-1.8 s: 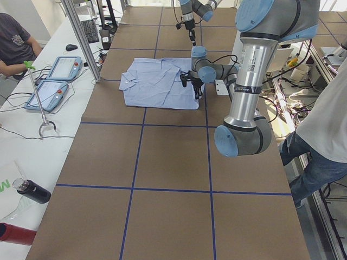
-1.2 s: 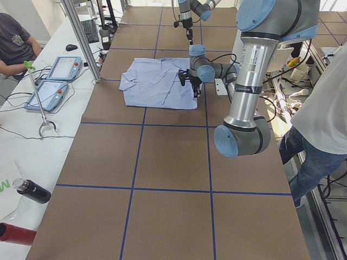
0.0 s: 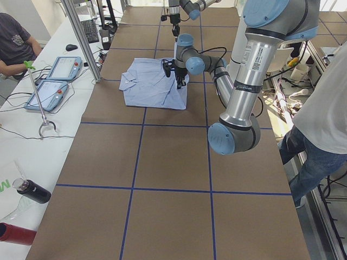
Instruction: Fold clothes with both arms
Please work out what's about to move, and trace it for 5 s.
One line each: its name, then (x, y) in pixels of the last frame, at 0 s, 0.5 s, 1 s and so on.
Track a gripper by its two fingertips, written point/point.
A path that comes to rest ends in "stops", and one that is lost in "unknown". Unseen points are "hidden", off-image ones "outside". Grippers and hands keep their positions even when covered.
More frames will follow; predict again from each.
light blue shirt: (156, 83) (152, 82) (151, 82) (149, 81) stops
robot's left gripper: (173, 86)/(173, 86) (158, 85)/(158, 85) (148, 91)/(148, 91) (141, 94)/(141, 93) (135, 97)/(135, 97) (134, 98)/(134, 97) (133, 97)/(133, 97) (134, 99)/(133, 95) (136, 101)/(132, 90) (136, 99)/(133, 88) (137, 97)/(133, 86)
robot's right gripper: (172, 40)/(172, 40) (160, 39)/(160, 39) (153, 40)/(153, 40) (148, 42)/(148, 42) (147, 42)/(147, 42) (145, 42)/(145, 42) (144, 44)/(144, 44) (142, 45)/(144, 44) (145, 46)/(150, 44) (162, 52)/(166, 49) (168, 57)/(171, 53)

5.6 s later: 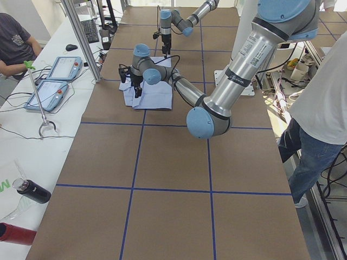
light blue shirt: (147, 83) (147, 83) (147, 83) (150, 81) (160, 76) (170, 71) (178, 67) (182, 68) (187, 68) stops
robot's left gripper: (136, 98)/(133, 87) (136, 98)/(133, 87) (137, 96)/(133, 85) (137, 96)/(133, 85) (137, 95)/(134, 84) (138, 93)/(135, 82) (140, 92)/(136, 81) (163, 89)/(160, 78) (192, 85)/(188, 75) (191, 89)/(186, 80) (185, 95)/(180, 86)
robot's right gripper: (166, 59)/(169, 55) (167, 60)/(170, 57) (168, 60)/(170, 58) (169, 59)/(169, 59) (177, 53)/(177, 53) (199, 46)/(199, 46) (216, 46)/(216, 46) (204, 46)/(205, 44) (180, 34)/(184, 34) (177, 33)/(180, 33) (176, 33)/(180, 33)

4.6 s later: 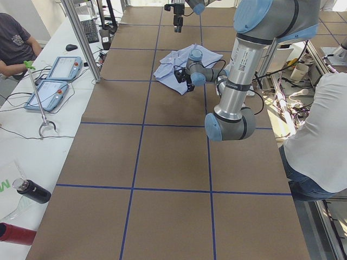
light blue shirt: (187, 68) (187, 68) (187, 68) (187, 67) (185, 69) (181, 72) (170, 76) (161, 78) stops
robot's left gripper: (188, 91)/(184, 82) (184, 96)/(179, 87) (184, 95)/(180, 88) (183, 95)/(180, 89) (180, 90)/(180, 90) (161, 91)/(161, 91) (135, 85)/(135, 84) (124, 84)/(124, 84) (124, 86)/(123, 79) (136, 91)/(134, 79) (144, 91)/(143, 79)
robot's right gripper: (176, 33)/(180, 33) (176, 33)/(180, 33) (176, 33)/(179, 33) (175, 33)/(179, 33) (175, 32)/(178, 33) (174, 32)/(177, 32) (173, 31)/(176, 31) (172, 31)/(175, 32) (170, 36)/(173, 36) (170, 49)/(170, 45) (164, 67)/(163, 60)

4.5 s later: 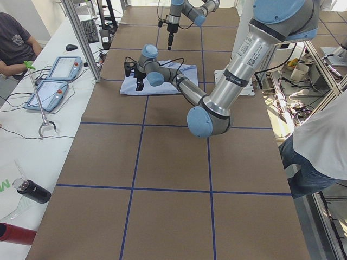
robot's left gripper: (136, 91)/(134, 79) (144, 91)/(143, 80) (145, 92)/(144, 80) (145, 92)/(144, 80) (146, 92)/(144, 80) (146, 91)/(145, 79) (148, 87)/(146, 75) (154, 86)/(153, 74) (177, 85)/(174, 74) (190, 90)/(187, 80) (195, 93)/(192, 84)
robot's right gripper: (169, 49)/(170, 46) (164, 67)/(163, 60) (162, 73)/(160, 65) (163, 75)/(161, 67) (164, 73)/(160, 65) (161, 66)/(157, 57) (160, 54)/(156, 45) (164, 52)/(160, 45) (172, 48)/(169, 42) (175, 47)/(174, 43) (176, 47)/(175, 43)

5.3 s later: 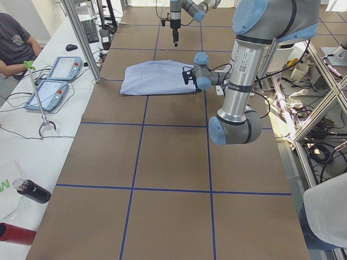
robot's left gripper: (197, 92)/(194, 84) (199, 91)/(197, 85) (198, 90)/(197, 87) (196, 87)/(196, 87) (192, 86)/(192, 86) stops
robot's right gripper: (176, 47)/(175, 43) (177, 47)/(175, 43) (177, 47)/(175, 43) (178, 48)/(178, 44) (184, 57)/(187, 53) (192, 64)/(196, 60) (192, 67)/(197, 62) (193, 69)/(198, 64) stops

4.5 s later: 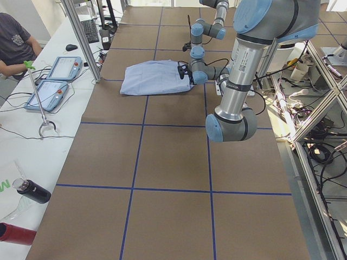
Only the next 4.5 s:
light blue shirt: (157, 78) (157, 78) (157, 78) (157, 78) (158, 78) (163, 77) (177, 78) (190, 79) (188, 79) (186, 79)
robot's left gripper: (191, 84)/(191, 84) (191, 84)/(191, 84) (191, 85)/(191, 85) (191, 85)/(191, 85) (191, 84)/(191, 84) (195, 82)/(195, 82) (212, 77)/(212, 77) (225, 72)/(225, 72) (214, 68)/(214, 68) (192, 72)/(192, 72)
robot's right gripper: (193, 71)/(199, 65) (193, 71)/(198, 66) (194, 70)/(196, 68) (193, 68)/(193, 68) (192, 67)/(192, 66) (200, 62)/(200, 62) (210, 55)/(210, 55) (216, 46)/(216, 46) (206, 49)/(206, 49) (190, 52)/(190, 52)

